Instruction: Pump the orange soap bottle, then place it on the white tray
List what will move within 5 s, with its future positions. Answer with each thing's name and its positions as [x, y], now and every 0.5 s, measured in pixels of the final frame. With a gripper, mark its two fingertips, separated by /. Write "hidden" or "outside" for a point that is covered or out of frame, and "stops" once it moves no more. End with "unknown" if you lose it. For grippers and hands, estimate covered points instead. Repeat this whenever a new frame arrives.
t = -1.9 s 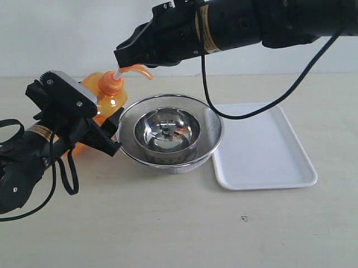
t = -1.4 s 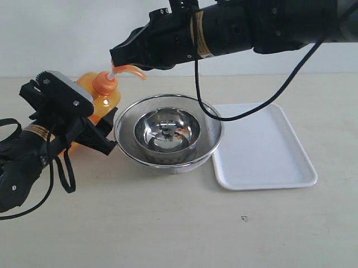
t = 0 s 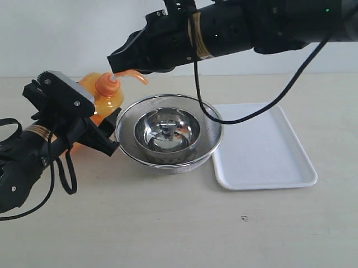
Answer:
orange soap pump bottle: [92, 113] [93, 113] [93, 112] [93, 110] [89, 108] [86, 106] [83, 107] [77, 109] [70, 100] [60, 77] [78, 49]
robot's left gripper: [87, 84]/[118, 108] [90, 83]/[121, 106] [88, 83]/[120, 104] [85, 82]/[119, 102] [78, 80]/[114, 96] [75, 80]/[111, 92] [66, 81]/[102, 87] [59, 85]/[95, 86] [49, 72]/[87, 74] [37, 46]/[78, 48] [56, 11]/[98, 16]
robot's right gripper: [113, 61]/[113, 61] [194, 6]/[194, 6] [203, 7]/[204, 7] outside outside outside outside outside outside stops

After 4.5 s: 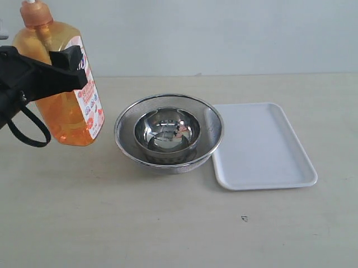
orange soap pump bottle: [60, 77] [78, 49] [143, 64] [207, 79] [272, 93] [268, 96] [264, 98] [261, 100] stops
robot's left gripper: [37, 46]/[78, 48] [56, 11]/[98, 16] outside outside [265, 57]/[299, 72] [253, 62]/[286, 74] [249, 50]/[296, 65] [249, 46]/[299, 62] [249, 49]/[298, 64] stops

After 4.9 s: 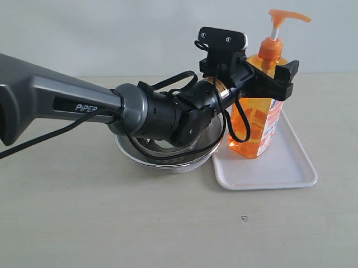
robot's left gripper: [248, 51]/[297, 66] [247, 44]/[297, 61] [235, 45]/[285, 67] [195, 55]/[250, 80] [115, 133]/[168, 155] [88, 130]/[92, 131] outside outside outside outside outside

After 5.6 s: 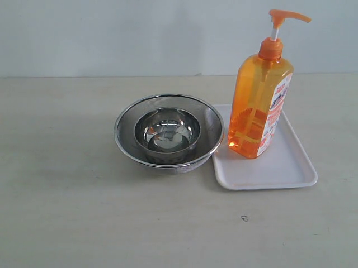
orange soap pump bottle: [261, 100] [261, 100] [261, 100] [261, 100] [264, 98] [271, 93] [277, 88] [282, 79] [280, 70] [264, 94] [263, 100]
robot's right gripper: outside outside [269, 62]/[304, 55] [256, 55]/[289, 49] [247, 47]/[279, 42] [249, 48]/[268, 45] [249, 46]/[268, 43] [277, 17]/[294, 10] [269, 17]/[280, 8] [255, 45]/[263, 36] [254, 53]/[264, 42]

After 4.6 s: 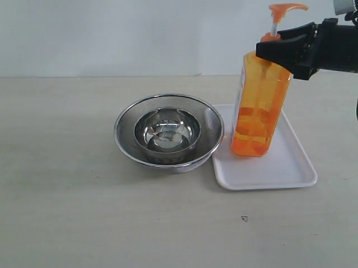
orange soap pump bottle: [262, 97] [264, 100] [265, 103] [268, 109] [280, 118] stops
robot's right gripper: [255, 49]/[262, 40] [253, 51]/[267, 37] [257, 32]/[276, 26] [256, 36]/[269, 37] [258, 45]/[276, 48] [261, 61]/[282, 55] [264, 50]/[287, 48] [264, 46]/[297, 45] [278, 4]/outside [278, 6]/outside [268, 64]/[297, 65]

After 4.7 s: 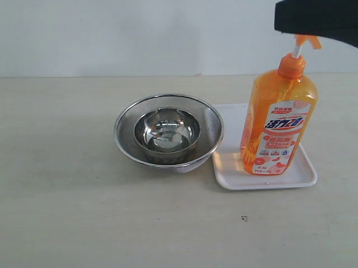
orange soap pump bottle: [279, 116] [279, 116] [279, 116] [279, 116] [278, 116] [276, 116] [275, 114] [282, 99] [278, 102] [274, 104] [269, 106]
robot's right gripper: [272, 18]/[299, 16] [275, 83]/[296, 81] [287, 105]/[332, 93] [275, 121]/[315, 111] [267, 118]/[302, 97] [261, 120]/[291, 98] [260, 117]/[289, 98] [251, 89]/[292, 69] [237, 71]/[292, 66] [250, 88]/[304, 93] [246, 85]/[300, 89]

